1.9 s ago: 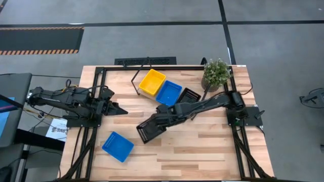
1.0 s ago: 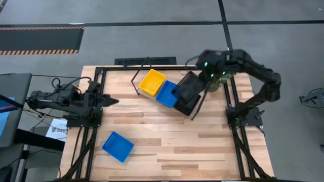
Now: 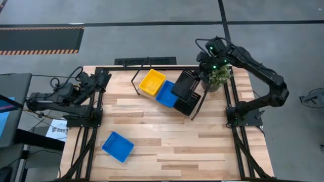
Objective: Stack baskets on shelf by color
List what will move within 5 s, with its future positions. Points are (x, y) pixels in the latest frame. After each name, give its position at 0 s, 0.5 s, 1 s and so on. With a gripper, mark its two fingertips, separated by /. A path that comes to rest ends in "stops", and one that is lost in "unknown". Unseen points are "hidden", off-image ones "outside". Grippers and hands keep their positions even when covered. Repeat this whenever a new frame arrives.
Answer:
black plastic basket: (186, 85) (187, 84) (188, 85) (189, 94) (188, 97) (188, 98) (188, 99) stops
robot's left gripper: (111, 74)/(109, 71) (111, 72)/(109, 68) (113, 73)/(112, 70) (113, 73)/(112, 69) (112, 72)/(112, 69) (113, 73)/(112, 69) (113, 73)/(112, 69) (113, 73)/(112, 70) (116, 78)/(116, 76) (126, 102)/(128, 102) (124, 107)/(127, 109)
robot's right gripper: (192, 75)/(192, 75) (193, 73)/(193, 73) (196, 75)/(196, 75) (196, 86)/(196, 85) (194, 89)/(194, 89) (193, 90)/(193, 90) (193, 90)/(194, 89) (193, 91)/(194, 89) (190, 85)/(192, 82) (187, 93)/(189, 90) (186, 103)/(187, 99)

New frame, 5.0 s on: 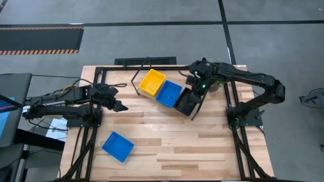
blue plastic basket: (118, 147) (118, 147) (118, 147) (118, 147) (118, 147) (118, 147) (118, 147) (123, 148) (135, 151) (150, 154) (152, 155)
robot's left gripper: (124, 107)/(127, 109) (120, 111)/(124, 113) (115, 115)/(119, 118) (113, 117)/(116, 121) (109, 120)/(112, 125) (110, 121)/(113, 126) (109, 130)/(114, 134) (105, 140)/(110, 144) (117, 147)/(123, 149) (146, 143)/(150, 144) (151, 133)/(153, 135)
robot's right gripper: (186, 103)/(187, 99) (184, 107)/(184, 103) (175, 111)/(177, 107) (166, 127)/(168, 123) (164, 141)/(166, 138) (166, 146)/(168, 143) (167, 148)/(168, 144) (170, 154)/(171, 149) (171, 157)/(172, 151) (171, 156)/(172, 150) (168, 147)/(169, 142)

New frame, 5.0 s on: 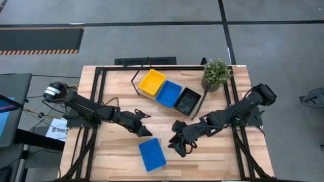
blue plastic basket: (152, 155) (152, 155) (152, 155) (152, 155) (152, 155) (152, 155) (152, 155) (152, 155) (153, 154) (152, 149) (143, 124)
robot's left gripper: (151, 133)/(153, 135) (136, 123)/(137, 125) (131, 116)/(129, 117) (121, 106)/(117, 107) (115, 100)/(109, 101) (113, 100)/(108, 101) (112, 101)/(106, 101) (112, 100)/(106, 101) (112, 100)/(106, 101) (112, 100)/(106, 100) (111, 96)/(104, 96)
robot's right gripper: (168, 147)/(169, 142) (155, 140)/(156, 134) (147, 142)/(147, 133) (149, 145)/(148, 136) (150, 144)/(149, 135) (150, 143)/(149, 135) (151, 143)/(149, 135) (151, 143)/(150, 135) (153, 145)/(152, 137) (154, 141)/(154, 140) (150, 128)/(150, 128)

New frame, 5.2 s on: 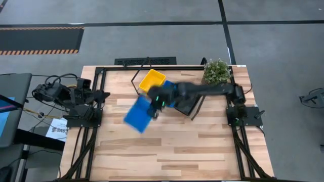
blue plastic basket: (139, 114) (159, 92) (165, 86) (167, 86) (167, 87) (168, 90) (168, 92) stops
robot's left gripper: (110, 94)/(103, 94) (110, 93)/(103, 93) (110, 86)/(105, 86) (110, 84)/(105, 84) (110, 83)/(105, 83) (110, 83)/(105, 83) (110, 83)/(105, 83) (110, 83)/(105, 83) (110, 83)/(107, 83) (98, 74)/(98, 76) (115, 95)/(117, 100)
robot's right gripper: (149, 108)/(149, 108) (168, 83)/(168, 83) (173, 80)/(173, 79) (174, 82)/(174, 82) (174, 81)/(174, 80) (175, 84)/(175, 84) (174, 85)/(175, 83) (173, 84)/(175, 80) (165, 86)/(166, 82) (188, 69)/(188, 64) (198, 81)/(198, 76)

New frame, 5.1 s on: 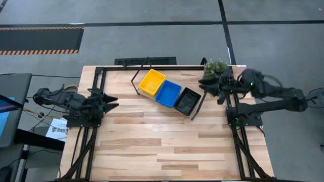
robot's left gripper: (117, 99)/(118, 104) (122, 106)/(122, 112) (124, 107)/(125, 112) (124, 104)/(125, 111) (126, 114)/(124, 122) stops
robot's right gripper: (199, 85)/(199, 80) (211, 105)/(208, 100) (207, 108)/(205, 103) (202, 113)/(200, 108) (205, 117)/(202, 111) (206, 121)/(203, 116) (203, 116)/(201, 110) stops

